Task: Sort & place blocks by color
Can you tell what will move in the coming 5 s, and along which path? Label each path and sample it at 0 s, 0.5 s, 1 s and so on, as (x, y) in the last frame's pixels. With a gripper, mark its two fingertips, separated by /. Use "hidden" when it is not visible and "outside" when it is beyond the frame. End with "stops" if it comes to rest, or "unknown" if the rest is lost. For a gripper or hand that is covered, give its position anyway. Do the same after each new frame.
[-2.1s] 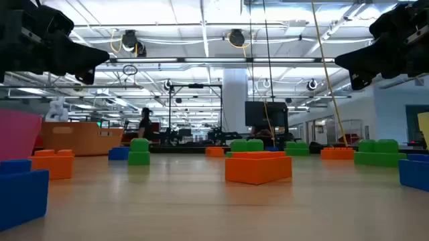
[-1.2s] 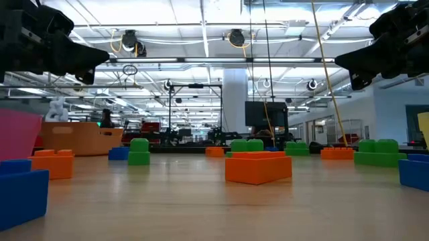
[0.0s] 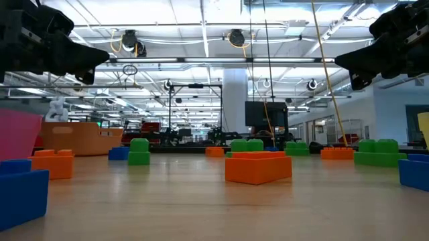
robot's left gripper: (109, 57)/(107, 55) (109, 57)/(107, 55) (109, 57)/(107, 55) (109, 57)/(107, 55) (109, 56)/(107, 55) (109, 56)/(107, 55) (109, 48)/(107, 47) (120, 61)/(119, 59) (134, 78)/(139, 70) (128, 111)/(138, 109) (120, 136)/(133, 138)
robot's right gripper: (338, 64)/(338, 64) (338, 64)/(338, 64) (338, 64)/(338, 64) (338, 64)/(338, 64) (338, 64)/(338, 64) (337, 56)/(337, 56) (336, 47)/(336, 47) (331, 36)/(330, 37) (320, 43)/(326, 44) (311, 47)/(320, 42) (310, 41)/(320, 36)

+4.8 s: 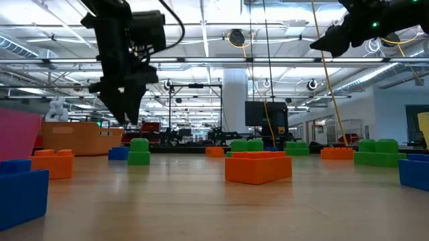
blue block: (119, 153) (119, 153) (119, 153) (118, 153) (124, 131) (114, 93) (52, 58) hidden hidden hidden hidden
robot's left gripper: (123, 127)/(134, 128) (115, 141)/(135, 143) (115, 157)/(137, 161) (122, 159)/(131, 160) (122, 135)/(129, 136) (117, 96)/(121, 96) (59, 60)/(67, 55) outside outside/(1, 90) (129, 80)/(139, 74) (189, 86)/(196, 80)
robot's right gripper: (310, 44)/(319, 38) (310, 41)/(320, 35) (310, 42)/(320, 36) (310, 42)/(320, 36) (310, 42)/(320, 36) (310, 43)/(320, 36) (310, 43)/(320, 37) (310, 36)/(321, 31) (310, 36)/(321, 31) (306, 41)/(316, 36) (289, 64)/(294, 62)

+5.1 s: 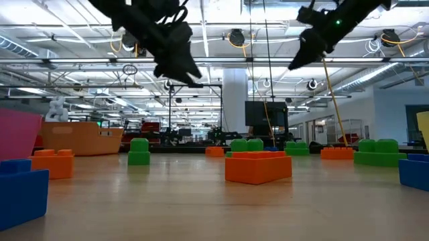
orange block: (337, 153) (337, 153) (337, 153) (339, 153) (342, 147) (336, 116) (364, 84) (420, 80) hidden hidden hidden
robot's left gripper: (197, 83)/(203, 76) (200, 89)/(205, 80) (195, 97)/(201, 89) (196, 96)/(202, 88) (197, 94)/(203, 84) (197, 94)/(203, 85) (198, 94)/(204, 83) (204, 83)/(209, 69) (203, 86)/(208, 72) (204, 85)/(208, 71) (201, 91)/(206, 78)
robot's right gripper: (291, 70)/(296, 69) (323, 117)/(319, 114) (343, 142)/(334, 138) (344, 158)/(335, 153) (343, 145)/(340, 144) (335, 115)/(335, 117) (370, 81)/(366, 86) outside outside outside (374, 113)/(377, 112)

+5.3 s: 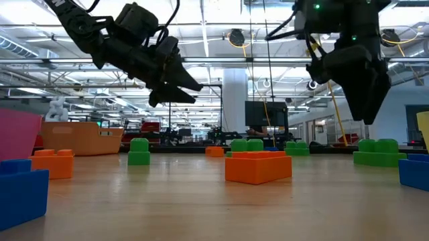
green block: (379, 153) (379, 153) (382, 153) (358, 147) (282, 106) (236, 70) (231, 61) (231, 61) (232, 60) (232, 60) (190, 74)
robot's left gripper: (196, 101)/(201, 89) (194, 98)/(199, 87) (193, 99)/(198, 88) (194, 98)/(198, 88) (201, 84)/(204, 75) (209, 63)/(210, 50) (210, 58)/(211, 45) (216, 51)/(217, 40) (230, 55)/(234, 42) (233, 58)/(236, 50) (224, 68)/(227, 63)
robot's right gripper: (363, 120)/(372, 122) (370, 140)/(382, 141) (386, 154)/(393, 153) (376, 155)/(376, 154) (259, 103)/(261, 106) (231, 68)/(232, 72) (228, 62)/(229, 66) (227, 54)/(227, 59) (228, 55)/(227, 60) (228, 57)/(228, 61) (229, 61)/(230, 69)

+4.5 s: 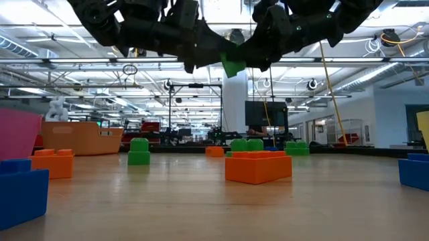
green block: (232, 60) (190, 74) (148, 88) (123, 97) hidden hidden hidden hidden hidden hidden hidden
green block: (139, 152) (139, 152) (139, 152) (139, 152) (139, 152) (139, 152) (139, 152) (139, 152) (142, 152) (149, 152) (144, 146)
robot's left gripper: (233, 58)/(236, 50) (224, 68)/(227, 63) (170, 79)/(176, 78) (111, 99)/(120, 101) (96, 105)/(111, 110) (136, 106)/(150, 103) (149, 105)/(147, 99) (153, 121)/(128, 127) (158, 139)/(124, 151) (160, 147)/(132, 157) (155, 149)/(139, 155)
robot's right gripper: (228, 57)/(228, 61) (229, 61)/(230, 69) (234, 75)/(237, 79) (236, 80)/(239, 83) (236, 80)/(239, 83) (240, 87)/(245, 88) (242, 90)/(246, 89) (243, 91)/(248, 91) (258, 68)/(263, 70) (269, 61)/(273, 65) (269, 60)/(273, 64)

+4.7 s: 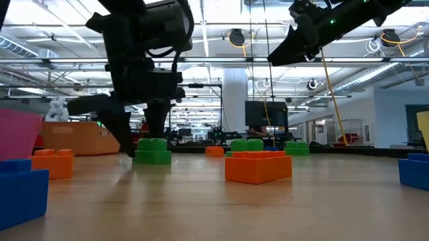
green block: (152, 152) (138, 143) (124, 133) (109, 123) (112, 103) (108, 110) hidden hidden hidden hidden hidden
robot's left gripper: (158, 148)/(133, 157) (152, 149)/(145, 152) (142, 135)/(137, 137) (110, 117)/(109, 119) (110, 96)/(111, 97) (107, 107)/(109, 109) (103, 106)/(111, 111) (150, 103)/(157, 102) (208, 77)/(214, 71) (214, 72)/(217, 64) (207, 91)/(211, 85)
robot's right gripper: (269, 60)/(273, 64) (269, 60)/(273, 64) (269, 60)/(273, 64) (271, 63)/(274, 66) (275, 58)/(278, 62) (275, 59)/(279, 63) (276, 60)/(279, 64) (279, 74)/(286, 75) (273, 68)/(278, 72) (276, 86)/(285, 88) (282, 117)/(292, 113)

